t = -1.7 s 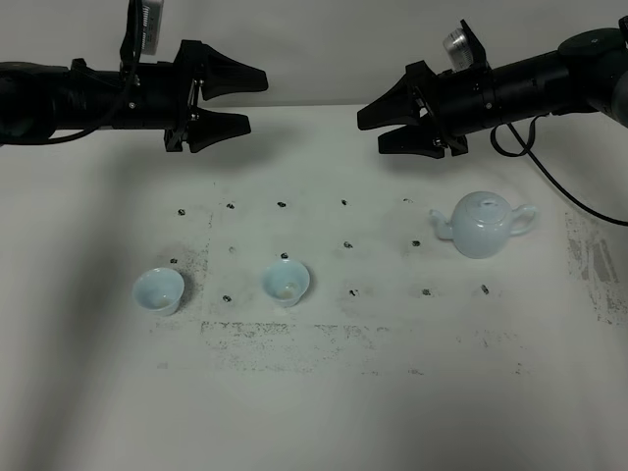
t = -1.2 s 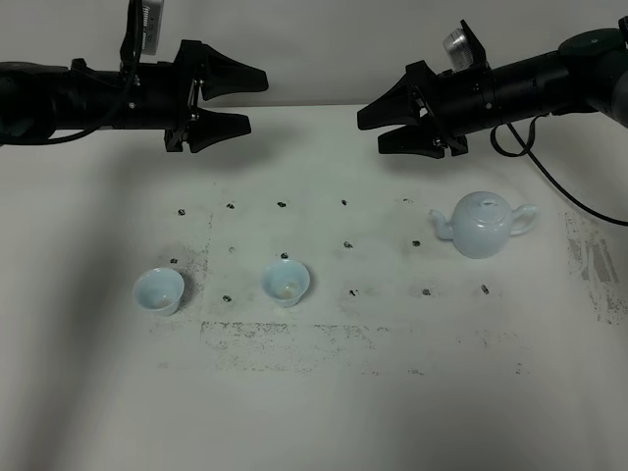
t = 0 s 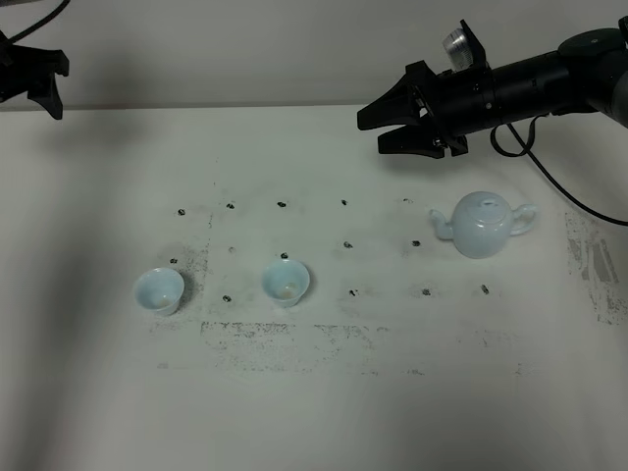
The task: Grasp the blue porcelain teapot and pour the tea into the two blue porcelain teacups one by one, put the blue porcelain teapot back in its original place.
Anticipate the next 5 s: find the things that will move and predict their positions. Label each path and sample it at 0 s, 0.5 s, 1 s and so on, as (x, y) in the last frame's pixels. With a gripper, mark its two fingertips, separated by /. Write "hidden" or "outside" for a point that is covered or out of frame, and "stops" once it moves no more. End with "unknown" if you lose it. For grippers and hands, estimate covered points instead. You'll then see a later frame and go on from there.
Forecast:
right gripper: (358, 121)/(379, 145) (358, 121)/(379, 145) (358, 121)/(379, 145) (366, 107)/(389, 128) (374, 94)/(400, 110) (409, 83)/(443, 92) (481, 76)/(527, 74) (512, 99)/(561, 94) (524, 137)/(573, 132) (536, 175)/(585, 170) (537, 205)/(586, 200)

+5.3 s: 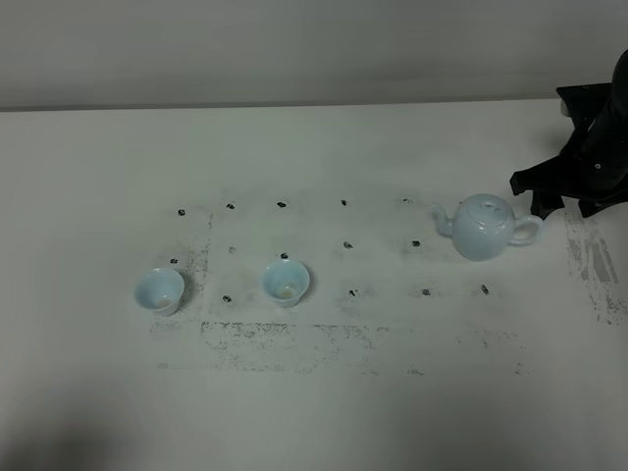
right gripper: (536, 220)/(584, 216) (538, 245)/(585, 242) (533, 252)/(581, 249) (544, 263)/(594, 258) (552, 285)/(602, 284) (540, 277)/(590, 276) (532, 282)/(582, 275) (535, 311)/(589, 300) (482, 298)/(536, 288) (471, 272)/(523, 262) (498, 315)/(549, 303)

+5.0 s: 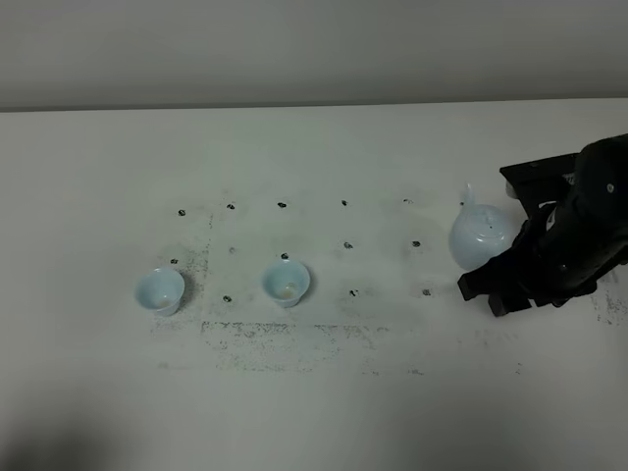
pale blue porcelain teapot: (482, 237) (482, 237) (482, 237) (482, 237) (482, 237) (483, 234) (488, 224) (492, 214) (466, 211) (347, 186) (263, 204)
right gripper: (498, 315)/(549, 303) (491, 282)/(535, 276) (482, 268)/(521, 265) (476, 274)/(514, 272) (475, 279)/(513, 276) (480, 277)/(513, 274) (491, 266)/(514, 263) (502, 255)/(516, 252) (487, 253)/(498, 249) (383, 217)/(392, 212) (303, 223)/(309, 216)

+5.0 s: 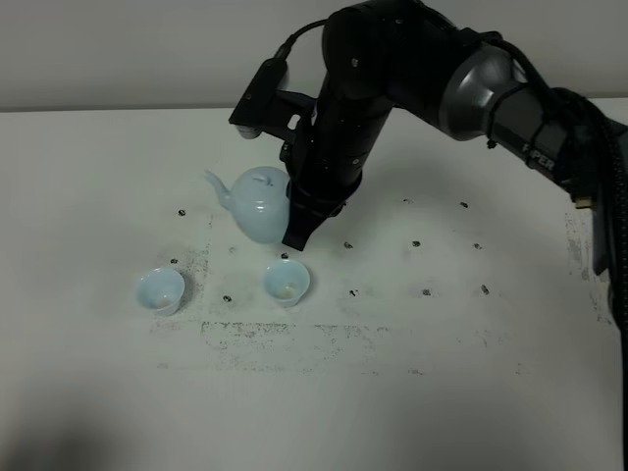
pale blue porcelain teapot: (263, 204) (225, 222) (209, 234) (214, 246) (207, 260) (203, 259) (200, 237) (197, 229) (193, 222) (193, 217) (198, 217)
right gripper: (303, 223)/(309, 216) (268, 232)/(270, 224) (253, 237)/(253, 229) (257, 241)/(255, 234) (249, 249)/(245, 242) (243, 245)/(238, 238) (239, 221)/(234, 214) (232, 210)/(227, 203) (226, 202)/(221, 195) (225, 196)/(220, 189) (227, 195)/(222, 188)

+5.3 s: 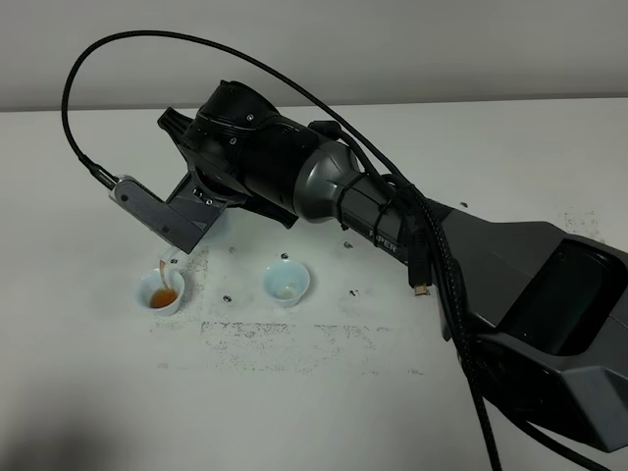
pale blue porcelain teapot: (199, 218) (198, 218) (198, 218) (194, 219) (188, 220) (188, 220) (194, 213) (200, 207) (214, 202) (224, 227) (219, 194)
right gripper: (228, 195)/(223, 188) (227, 195)/(222, 188) (227, 195)/(222, 188) (222, 196)/(217, 189) (216, 197)/(211, 190) (215, 197)/(210, 190) (227, 195)/(222, 188) (238, 193)/(234, 186) (255, 194)/(253, 186) (264, 222)/(262, 214) (262, 189)/(259, 181)

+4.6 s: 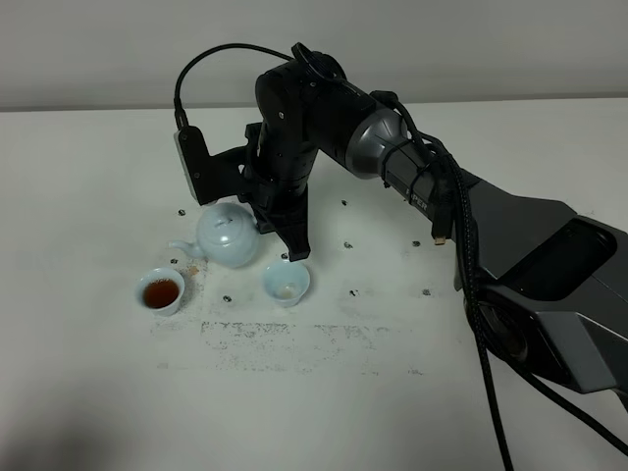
pale blue porcelain teapot: (227, 235) (217, 179) (266, 177) (330, 204) (341, 225) (338, 227) (334, 227) (334, 225) (335, 222) stops
right gripper: (267, 230)/(265, 222) (260, 174)/(257, 166) (309, 170)/(305, 162) (369, 189)/(364, 182) (378, 205)/(372, 198) (373, 206)/(367, 200) (367, 205)/(361, 198) (366, 202)/(360, 195) (366, 198)/(360, 192) stops

